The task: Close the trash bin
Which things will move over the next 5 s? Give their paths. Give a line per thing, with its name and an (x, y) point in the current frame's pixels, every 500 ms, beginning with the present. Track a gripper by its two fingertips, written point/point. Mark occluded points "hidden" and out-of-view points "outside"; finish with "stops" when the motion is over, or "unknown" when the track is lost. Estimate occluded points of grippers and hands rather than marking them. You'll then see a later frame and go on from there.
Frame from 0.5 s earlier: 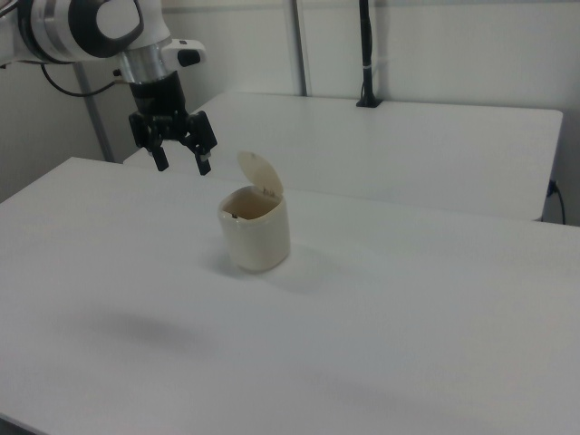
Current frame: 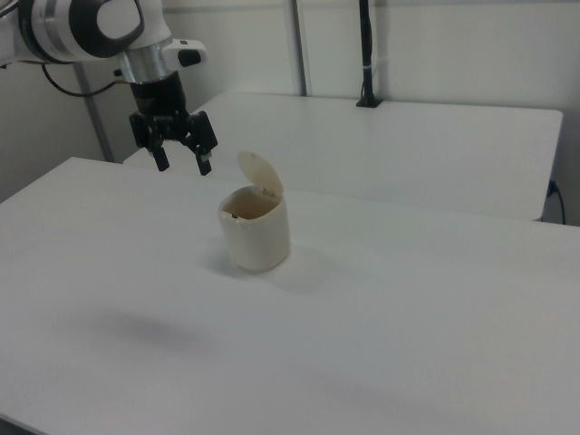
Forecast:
cream trash bin lid: (260, 174) (260, 174) (260, 174) (260, 174) (260, 174) (260, 174) (259, 178) (253, 193) (251, 198) stops
gripper: (207, 173)/(168, 169) (205, 174)/(170, 171) (193, 177)/(190, 177) (225, 149)/(225, 149) (268, 133)/(267, 133) (273, 146)/(273, 145) (260, 162)/(260, 162) (245, 189)/(245, 189) (237, 204)/(237, 204) (238, 208)/(238, 208) (231, 193)/(229, 193)

